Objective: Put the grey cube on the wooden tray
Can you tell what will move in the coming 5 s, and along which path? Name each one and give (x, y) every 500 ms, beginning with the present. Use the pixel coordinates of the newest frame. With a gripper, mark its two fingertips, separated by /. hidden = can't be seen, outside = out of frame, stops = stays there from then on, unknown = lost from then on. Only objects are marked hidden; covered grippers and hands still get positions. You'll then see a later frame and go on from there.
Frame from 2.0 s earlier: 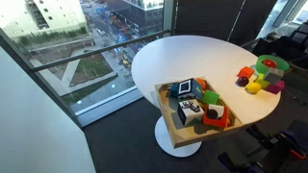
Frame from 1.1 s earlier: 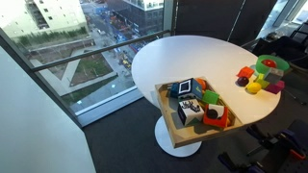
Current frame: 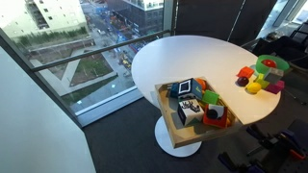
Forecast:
gripper: outside outside/(306, 62) outside/(296, 71) outside/(291, 74) (306, 69)/(291, 75) (306, 69)/(290, 75) (299, 69)/(284, 75) (289, 69)/(276, 76) (287, 71)/(276, 78) (292, 71)/(281, 77) (293, 67)/(283, 74)

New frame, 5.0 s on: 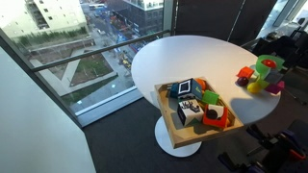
grey cube: (273, 75) (273, 75) (273, 75) (273, 75) (273, 75) (272, 75) (269, 72) (265, 67) (258, 64) (254, 64) (253, 65)
gripper: (293, 67)/(283, 74) (288, 66)/(278, 73) (287, 69)/(276, 75) (287, 70)/(277, 77) (284, 72)/(275, 78) (281, 73)/(275, 78) (279, 69)/(273, 73) (276, 64)/(269, 68) (269, 62)/(262, 66) (264, 61)/(258, 65) (262, 62)/(257, 67)

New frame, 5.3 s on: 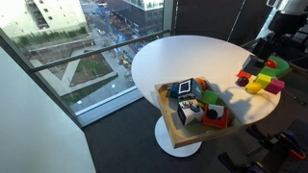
grey cube: (253, 65) (253, 65) (249, 66) (241, 71) (234, 76) (228, 81) (224, 85) (221, 90) (219, 94) (215, 94) (211, 95)
gripper: (263, 62)/(258, 67) (264, 63)/(259, 67) (261, 63)/(256, 69) (249, 66)/(246, 73) (241, 71)/(238, 79) (235, 76)/(231, 84) (232, 82)/(228, 91) (233, 90)/(229, 99) (228, 90)/(223, 98) (224, 89)/(218, 98) (225, 84)/(216, 98)

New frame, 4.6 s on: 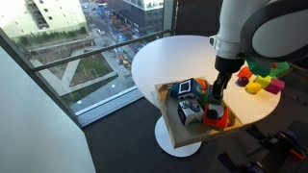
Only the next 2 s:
grey cube: (215, 94) (210, 95) (206, 96) stops
gripper: (224, 88)/(218, 98) (225, 83)/(216, 97) (229, 77)/(220, 90) (249, 72)/(239, 83) (276, 65)/(265, 74)

